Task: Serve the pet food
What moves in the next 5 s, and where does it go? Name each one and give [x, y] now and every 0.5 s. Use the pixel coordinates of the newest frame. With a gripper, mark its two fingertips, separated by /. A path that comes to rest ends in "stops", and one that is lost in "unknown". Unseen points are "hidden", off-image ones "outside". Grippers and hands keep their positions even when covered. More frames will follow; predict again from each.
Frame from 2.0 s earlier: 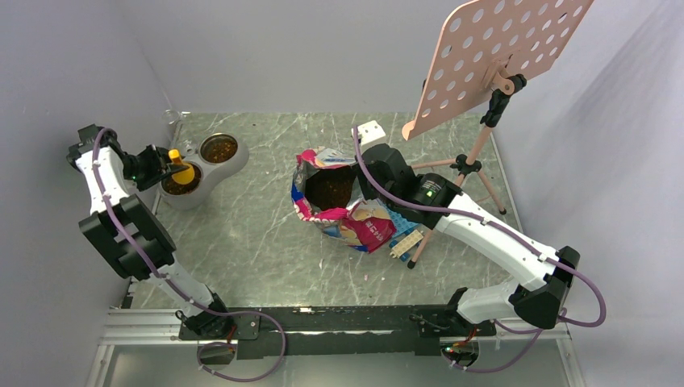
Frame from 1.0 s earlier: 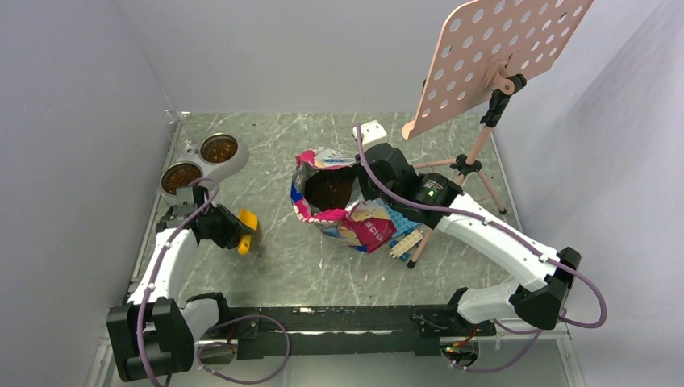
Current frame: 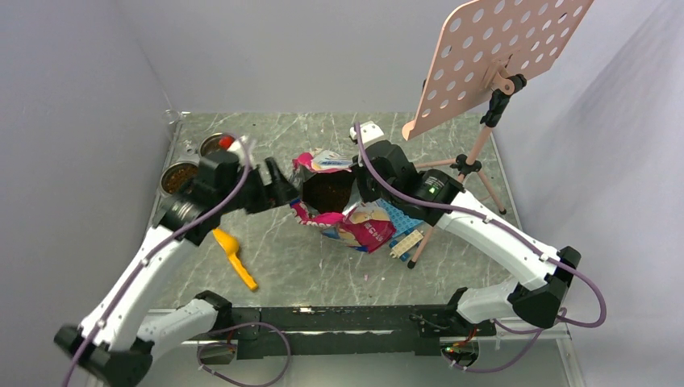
yellow plastic scoop: [232, 253] [236, 248] [241, 243] stops
colorful pet food bag: [339, 203] [337, 203] [333, 204] [326, 206] [321, 208] [320, 208] [320, 209] [320, 209] [328, 214] [336, 217] [336, 217]
robot's left gripper: [275, 200]/[299, 193] [293, 179]/[300, 178] [296, 172]/[296, 172] [277, 175]/[277, 175] [271, 177]/[271, 177] [263, 177]/[266, 169] [261, 178]/[270, 150] [274, 174]/[276, 168] [259, 157]/[259, 157] [253, 181]/[259, 158] [285, 199]/[297, 176]
robot's right gripper: [359, 182]/[359, 182] [353, 193]/[356, 191] [331, 235]/[356, 210] [346, 221]/[346, 221] [354, 216]/[358, 212] [342, 233]/[360, 209] [349, 229]/[357, 216] [353, 219]/[353, 218] [374, 216]/[374, 216] stops

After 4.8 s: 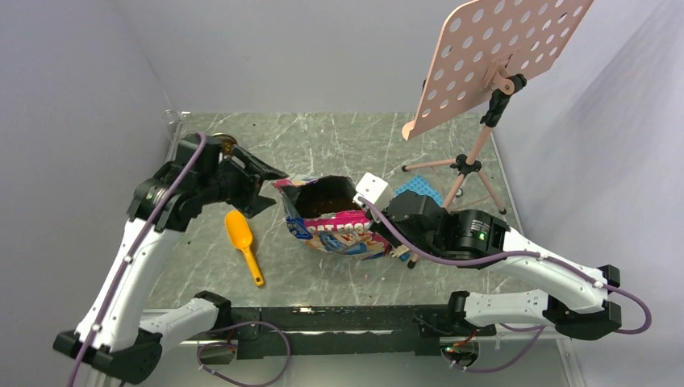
colorful pet food bag: [336, 217] [336, 218] [321, 217] [310, 218] stops
robot's left gripper: [275, 200]/[286, 176] [295, 202]/[305, 184] [270, 174]/[270, 174] [261, 178]/[261, 178] [260, 181]/[260, 181] [262, 178]/[262, 178] [267, 191]/[271, 175] [290, 193]/[290, 193] stops
robot's right gripper: [376, 218]/[377, 218] [377, 219]/[377, 218] [355, 210]/[355, 210] [315, 209]/[338, 174] [287, 201]/[300, 180] [307, 198]/[310, 194] [313, 202]/[313, 202] [312, 205]/[312, 204] [327, 203]/[327, 203] [331, 208]/[331, 208] [314, 204]/[328, 186]

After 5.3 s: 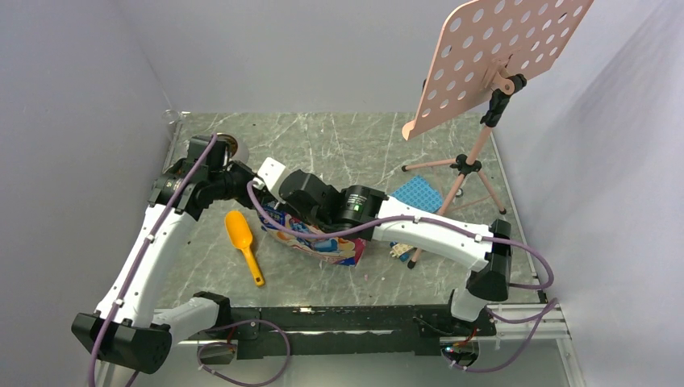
robot's left gripper: [286, 191]/[286, 191] [285, 192]/[285, 192] [286, 192]/[286, 192] [285, 190]/[285, 190] [284, 189]/[284, 189] [274, 183]/[274, 183] [265, 174]/[265, 174] [261, 173]/[262, 168] [248, 172]/[251, 151] [273, 200]/[280, 181] [296, 196]/[301, 184]
robot's right gripper: [300, 199]/[301, 197] [321, 204]/[324, 200] [330, 207]/[330, 207] [339, 207]/[339, 207] [340, 211]/[340, 211] [346, 213]/[346, 213] [352, 213]/[352, 213] [354, 214]/[354, 213] [357, 226]/[375, 200] [337, 218]/[357, 190] [315, 199]/[320, 193]

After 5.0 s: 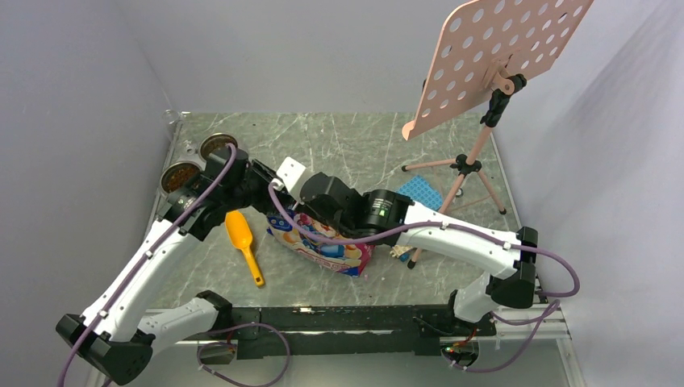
robot's left gripper: [297, 197]/[302, 187] [303, 191]/[303, 191] [302, 190]/[302, 190] [303, 190]/[303, 190] [304, 189]/[304, 189] [303, 191]/[303, 191] [302, 191]/[302, 191] [300, 187]/[300, 187] [299, 186]/[299, 186] [295, 183]/[295, 183] [287, 182]/[289, 172]
robot's right gripper: [315, 199]/[318, 194] [315, 203]/[318, 198] [320, 200]/[320, 200] [337, 203]/[337, 203] [349, 205]/[349, 205] [341, 216]/[348, 205] [312, 200]/[323, 182] [313, 194]/[313, 193] [322, 195]/[322, 195] [341, 199]/[341, 199] [353, 204]/[358, 197]

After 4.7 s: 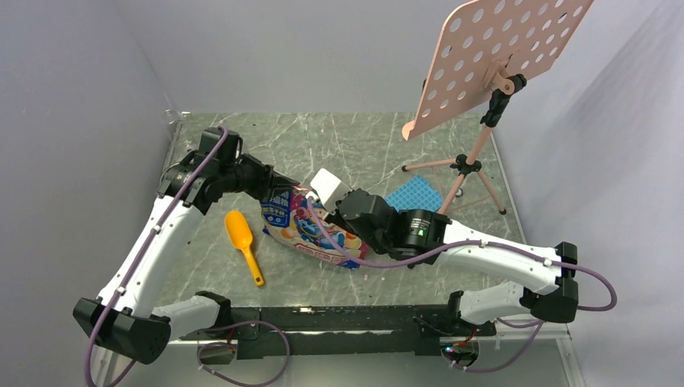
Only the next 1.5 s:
robot's left gripper: [296, 183]/[296, 183] [283, 185]/[287, 167] [260, 185]/[261, 156] [196, 145]/[199, 115]
robot's right gripper: [341, 200]/[341, 199] [353, 207]/[363, 194] [362, 187]/[397, 160] [407, 139]/[456, 129]

